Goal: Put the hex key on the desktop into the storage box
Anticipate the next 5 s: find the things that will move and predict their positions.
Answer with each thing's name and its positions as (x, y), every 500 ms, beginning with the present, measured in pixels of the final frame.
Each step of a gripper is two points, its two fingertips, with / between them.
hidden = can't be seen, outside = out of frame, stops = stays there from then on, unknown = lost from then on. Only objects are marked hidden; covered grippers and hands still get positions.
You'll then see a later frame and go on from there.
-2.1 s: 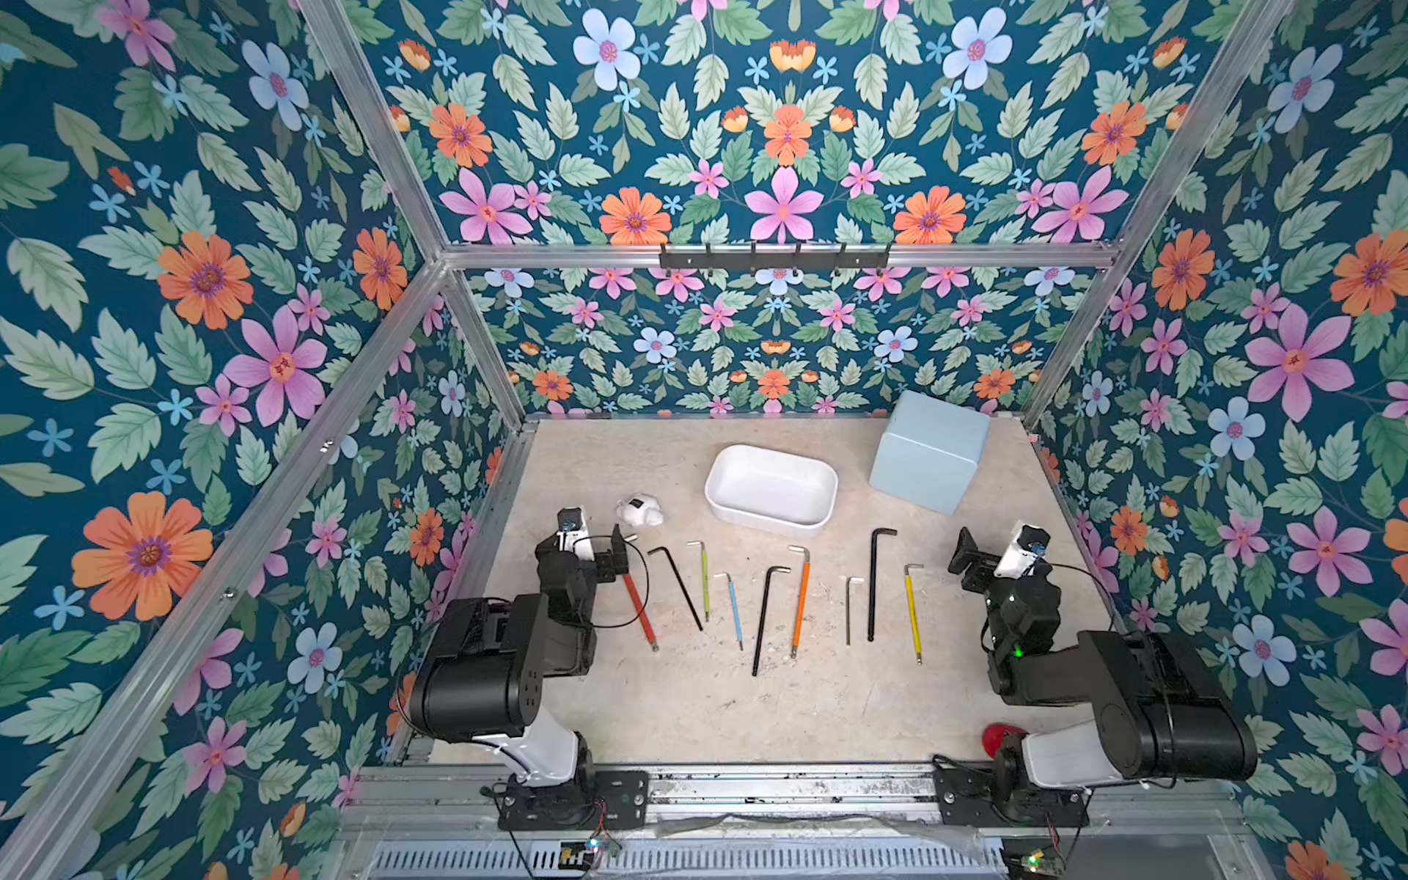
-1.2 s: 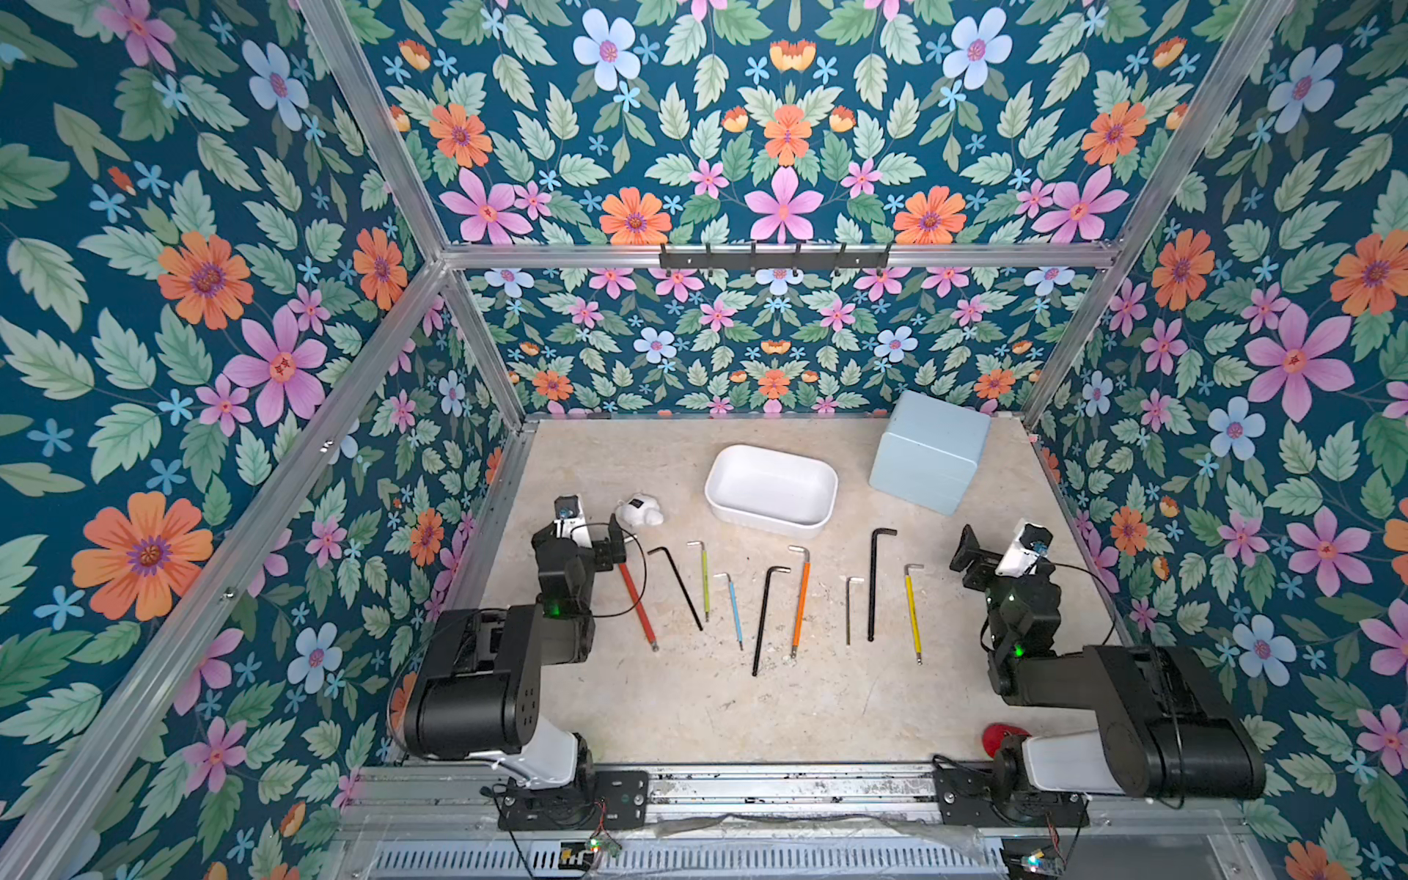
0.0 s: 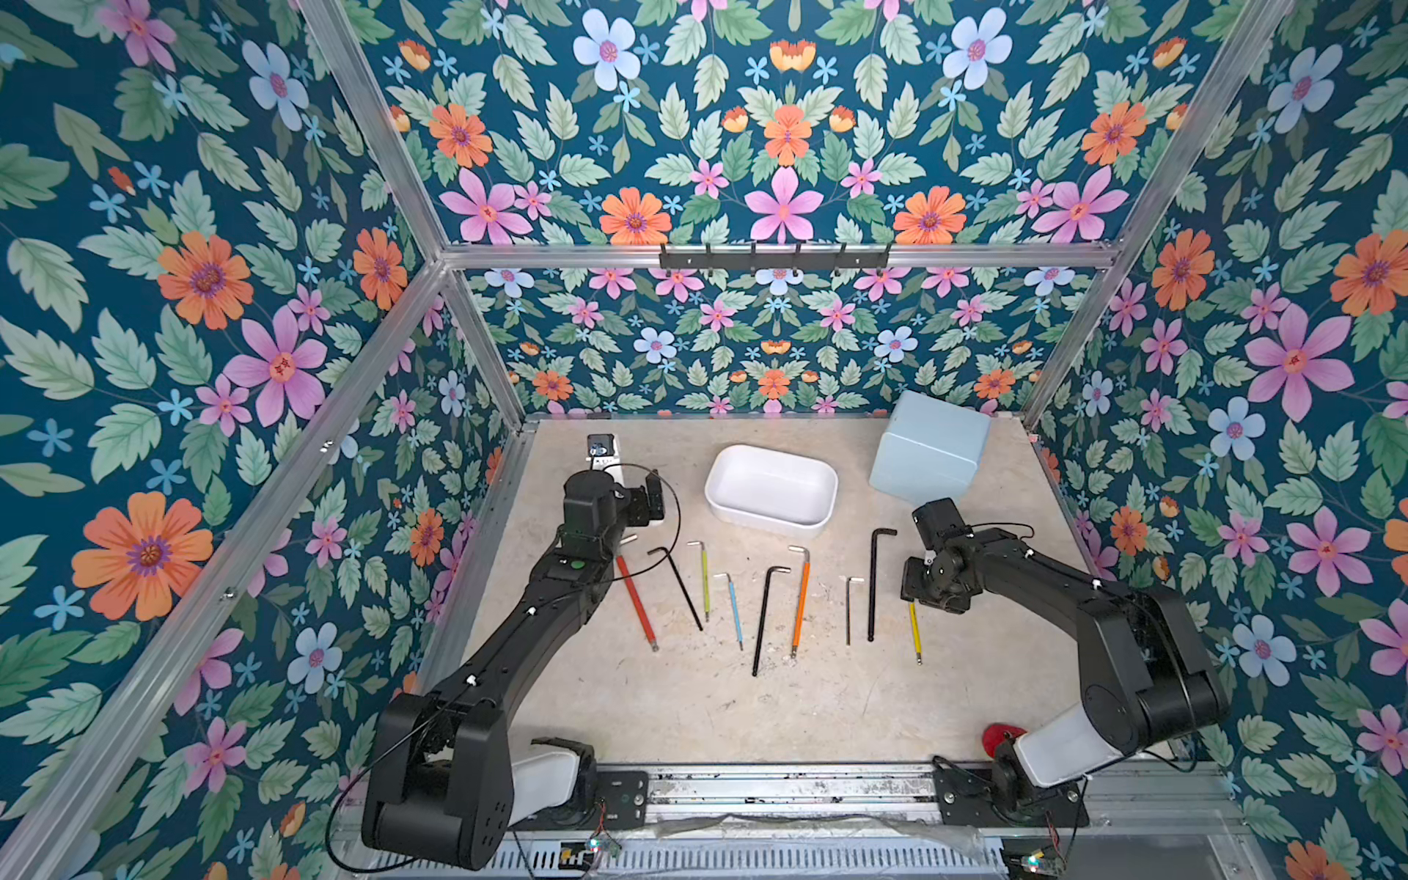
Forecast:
yellow hex key: (913, 609) (912, 609) (911, 609) (866, 537) (824, 481) (796, 490) (768, 499) stops
robot's right gripper: (905, 593)/(934, 601) (899, 602)/(917, 605) (907, 604)/(911, 605) (897, 521)/(901, 521) (803, 465)/(805, 463) (774, 478)/(775, 476) (758, 494)/(767, 481) (773, 426)/(792, 414) (873, 532)/(900, 535) (868, 566)/(893, 571) (866, 570)/(882, 572)

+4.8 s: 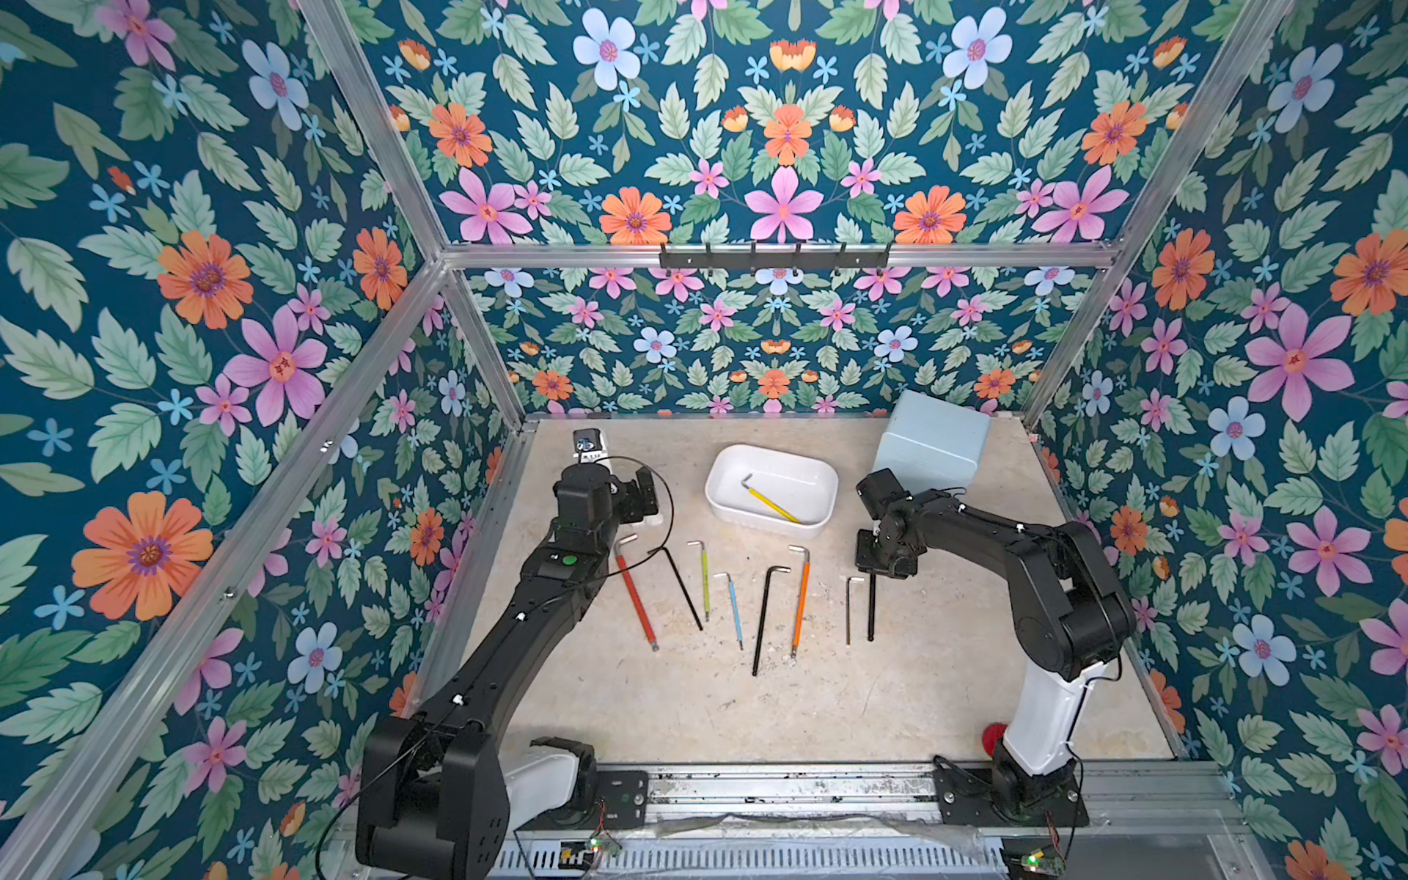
thick black hex key: (873, 581) (878, 581) (880, 583) (864, 521) (807, 465) (778, 470) (767, 489) stops
robot's right gripper: (863, 569)/(882, 572) (877, 577)/(878, 577) (876, 571)/(881, 571) (859, 508)/(864, 507) (797, 467)/(799, 464) (763, 460)/(765, 457) (761, 491)/(763, 488) (758, 500)/(763, 493) (759, 459)/(776, 446) (839, 491)/(868, 490) (847, 564)/(874, 568)

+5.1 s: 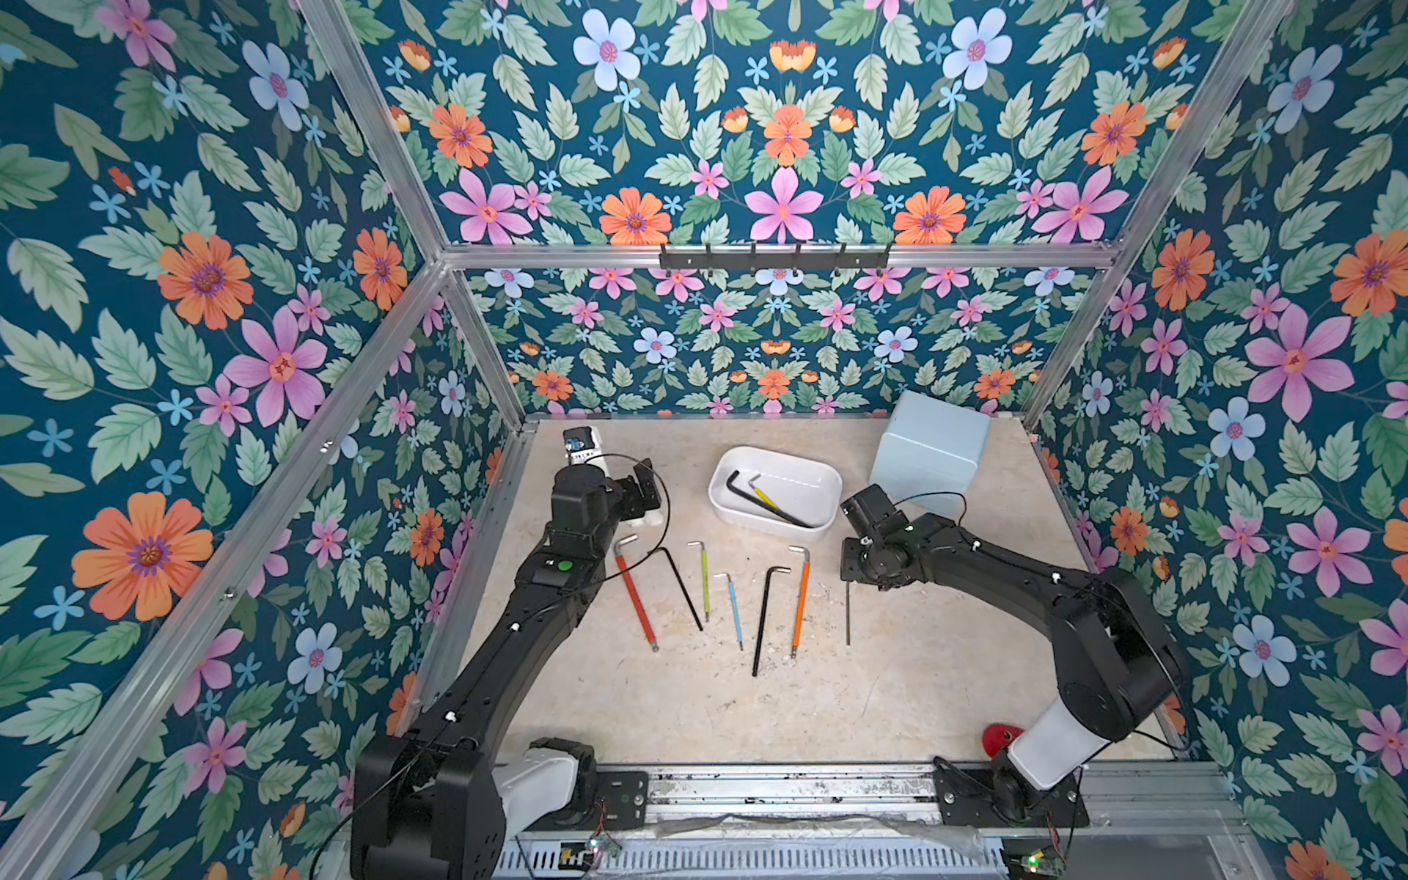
small brown hex key: (849, 607) (849, 607) (849, 607) (849, 604) (847, 581) (802, 517) (772, 479) (770, 491) stops
robot's right gripper: (844, 567)/(871, 571) (833, 595)/(858, 597) (844, 598)/(851, 599) (843, 600)/(845, 600) (839, 564)/(841, 564) (781, 476)/(783, 475) (766, 474)/(767, 472) (763, 491)/(763, 490) (761, 457)/(777, 445) (814, 526)/(848, 525) (794, 594)/(826, 595)

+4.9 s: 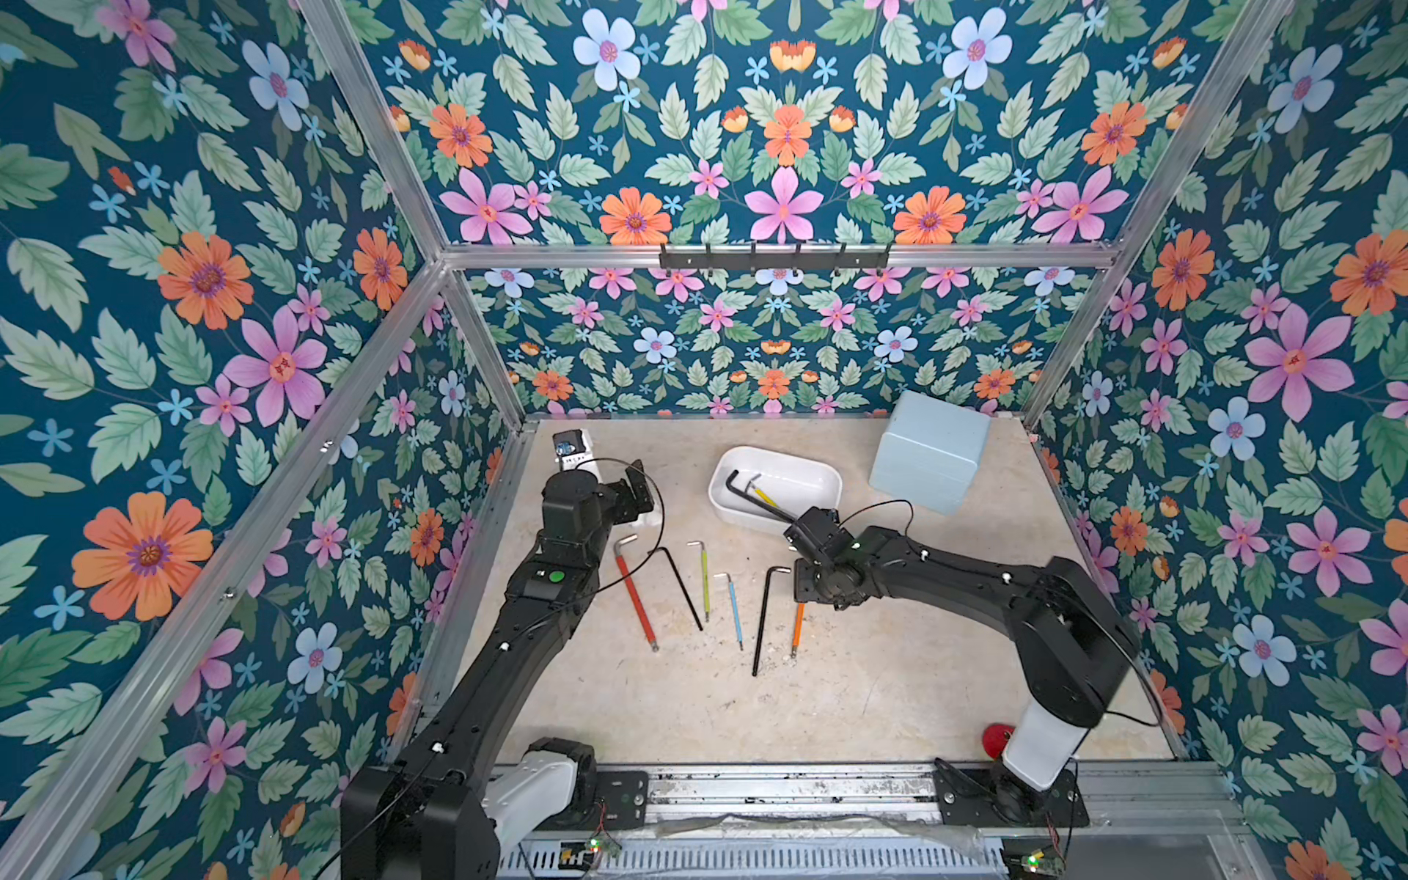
orange hex key: (801, 601) (801, 601) (801, 601) (801, 601) (814, 599) (823, 560) (810, 492) (785, 468) (783, 486) stops
robot's right gripper: (800, 587)/(833, 589) (787, 599)/(818, 600) (791, 602)/(813, 602) (801, 605)/(803, 605) (809, 604)/(814, 604) (819, 568)/(824, 566) (816, 486)/(820, 482) (781, 466)/(784, 463) (779, 493)/(782, 490) (777, 487)/(784, 480) (773, 465)/(794, 448)

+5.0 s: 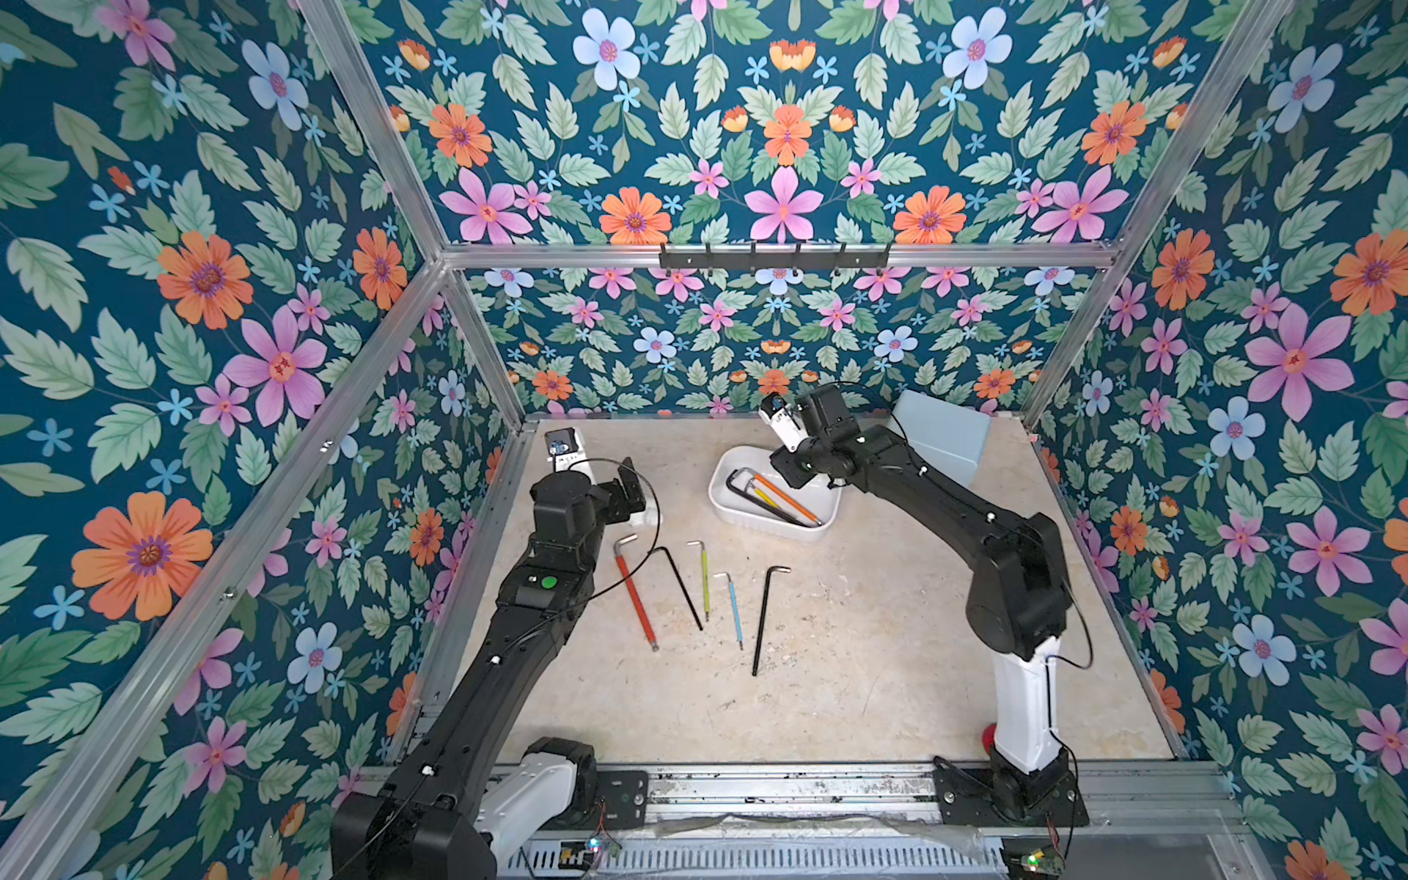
slim long black hex key: (763, 616) (763, 616) (763, 616) (763, 616) (763, 616) (759, 615) (761, 611) (785, 546) (781, 486) (774, 486) (772, 496)
robot's right gripper: (773, 464)/(793, 448) (814, 500)/(841, 500) (765, 577)/(790, 580) (749, 603)/(775, 605) (749, 610)/(771, 611) (761, 616)/(762, 616) (755, 608)/(758, 607) (778, 548)/(780, 546) (770, 474)/(772, 471) (767, 487)/(769, 484) (765, 498)/(767, 496)

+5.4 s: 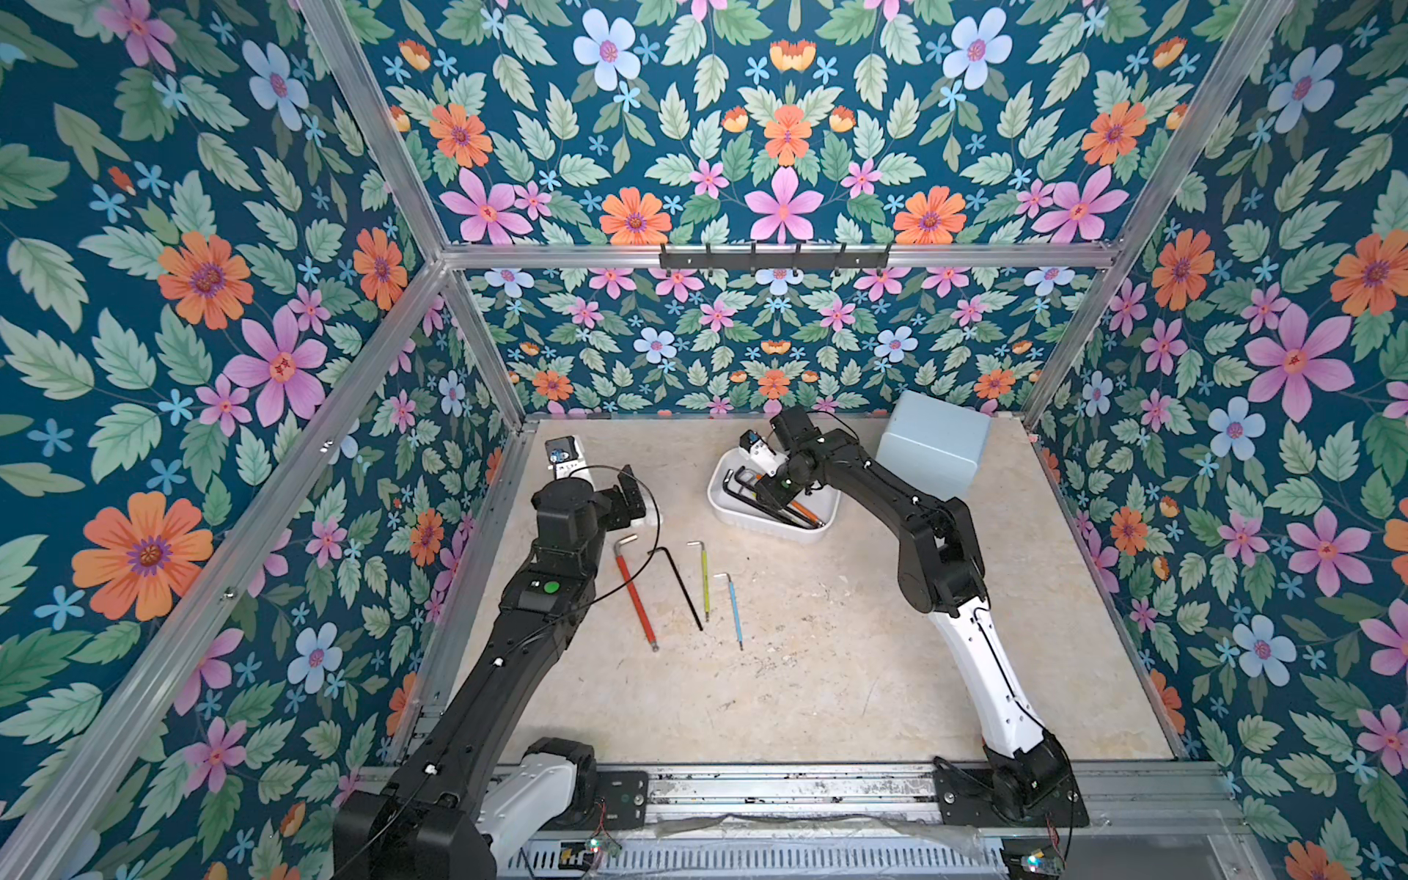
light blue hex key: (733, 609) (733, 609) (733, 609) (733, 609) (733, 609) (735, 609) (748, 607) (769, 562) (777, 504) (778, 486) (783, 493)
robot's right gripper: (759, 499)/(772, 486) (754, 473)/(783, 454) (735, 545)/(770, 534) (713, 590)/(743, 581) (722, 606)/(742, 599) (731, 610)/(740, 608) (736, 607)/(739, 606) (756, 558)/(758, 556) (770, 483)/(772, 482) (774, 483)/(776, 482) (779, 492)/(781, 490)

